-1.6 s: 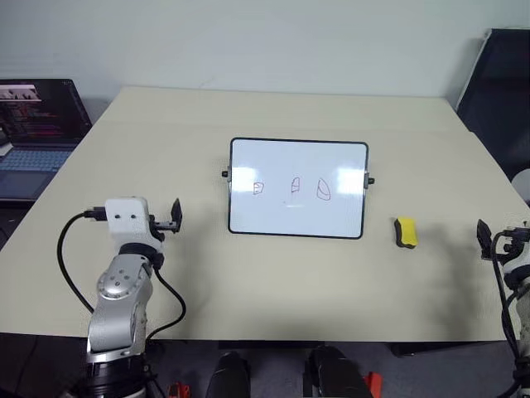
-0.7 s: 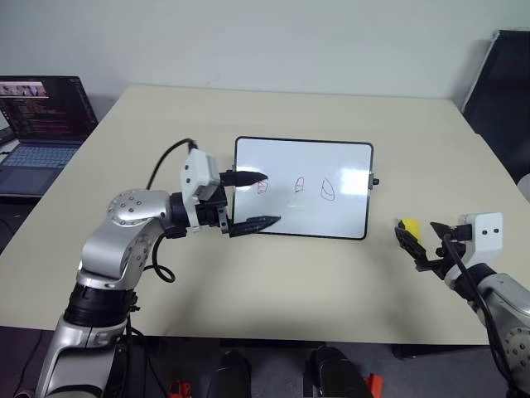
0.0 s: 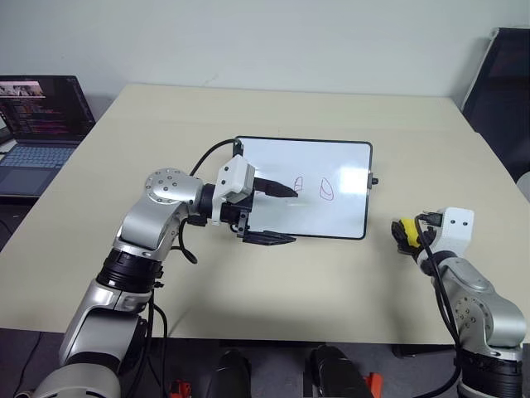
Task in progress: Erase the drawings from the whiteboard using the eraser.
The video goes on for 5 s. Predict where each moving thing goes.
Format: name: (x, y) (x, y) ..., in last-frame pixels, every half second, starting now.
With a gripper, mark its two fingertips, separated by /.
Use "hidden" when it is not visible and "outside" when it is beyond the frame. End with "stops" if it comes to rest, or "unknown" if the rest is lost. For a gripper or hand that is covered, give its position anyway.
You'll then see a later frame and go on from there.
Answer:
yellow and black eraser: (409, 232) (408, 229) (407, 226) (335, 187) (330, 184) (325, 187) (325, 177) (328, 179) (332, 183) (335, 194) (331, 203)
left gripper: (299, 195)/(296, 239) (282, 203)/(285, 243) (266, 211)/(274, 247) (264, 197)/(277, 231) (269, 204)/(281, 239) (271, 205)/(282, 240) (272, 206)/(283, 242) (273, 210)/(283, 245) (273, 213)/(283, 250) (273, 216)/(282, 253) (266, 217)/(278, 252)
right gripper: (393, 221)/(417, 218) (393, 219)/(415, 217) (393, 216)/(413, 216) (323, 189)/(340, 182) (320, 187)/(335, 178) (317, 191)/(331, 181) (317, 182)/(330, 172) (321, 184)/(334, 173) (325, 188)/(337, 177) (327, 199)/(340, 188) (321, 207)/(336, 196)

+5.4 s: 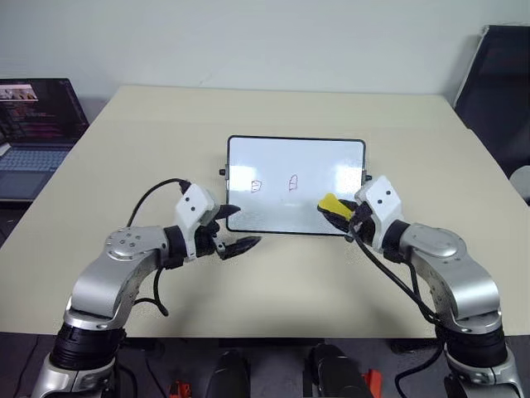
yellow and black eraser: (335, 208) (326, 210) (314, 192) (301, 174) (296, 194) (292, 199) (294, 188) (300, 197) (299, 211) (292, 215) (291, 219)
left gripper: (242, 209)/(262, 237) (226, 200)/(252, 225) (234, 204)/(256, 232) (242, 209)/(260, 240) (245, 211)/(262, 242) (245, 213)/(262, 244) (246, 215)/(263, 245) (233, 209)/(253, 237) (205, 205)/(229, 228) (197, 206)/(223, 228) (200, 210)/(224, 234)
right gripper: (317, 207)/(337, 199) (306, 206)/(328, 199) (300, 193)/(317, 184) (294, 179)/(306, 168) (292, 201)/(300, 188) (288, 206)/(296, 192) (289, 195)/(297, 182) (288, 200)/(303, 188) (280, 212)/(299, 201) (272, 216)/(292, 206) (273, 221)/(291, 209)

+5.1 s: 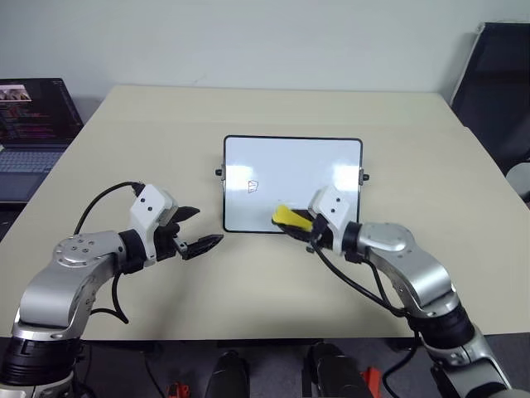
yellow and black eraser: (291, 220) (275, 197) (264, 186) (255, 198) (253, 185) (254, 181) hidden hidden hidden hidden hidden
left gripper: (200, 211)/(224, 235) (206, 213)/(228, 240) (212, 213)/(232, 240) (215, 212)/(234, 241) (216, 213)/(234, 241) (217, 213)/(235, 241) (218, 213)/(236, 241) stops
right gripper: (273, 222)/(291, 210) (263, 201)/(276, 187) (258, 192)/(266, 178) (253, 205)/(257, 191) (251, 192)/(256, 178) (252, 187)/(256, 173) (256, 191)/(259, 177) (261, 187)/(263, 172) (255, 189)/(257, 175) (257, 187)/(258, 173) (258, 184)/(259, 170)

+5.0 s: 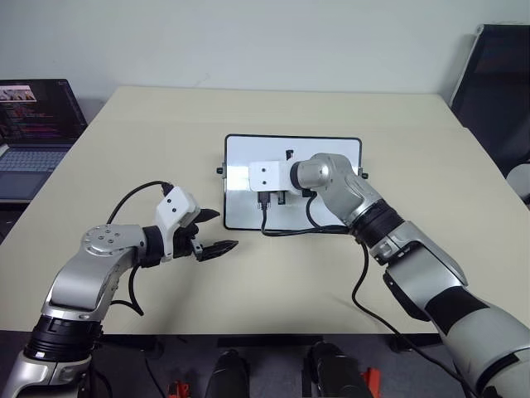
yellow and black eraser: hidden hidden hidden hidden hidden hidden (322, 183) (388, 227) (396, 229) (403, 231) (404, 231)
left gripper: (221, 214)/(239, 241) (222, 214)/(240, 242) (222, 214)/(240, 242) (222, 213)/(241, 240) (222, 209)/(241, 236) (227, 200)/(247, 228) (262, 190)/(277, 222) (334, 194)/(338, 235) (322, 195)/(328, 235) (287, 199)/(300, 232) (182, 214)/(219, 220)
right gripper: (258, 184)/(259, 170) (255, 183)/(256, 169) (251, 182)/(253, 168) (251, 183)/(253, 169) (255, 184)/(257, 170) (267, 178)/(273, 166) (312, 183)/(328, 176) (377, 221)/(397, 219) (383, 218)/(408, 216) (387, 220)/(417, 220) (380, 241)/(420, 243)

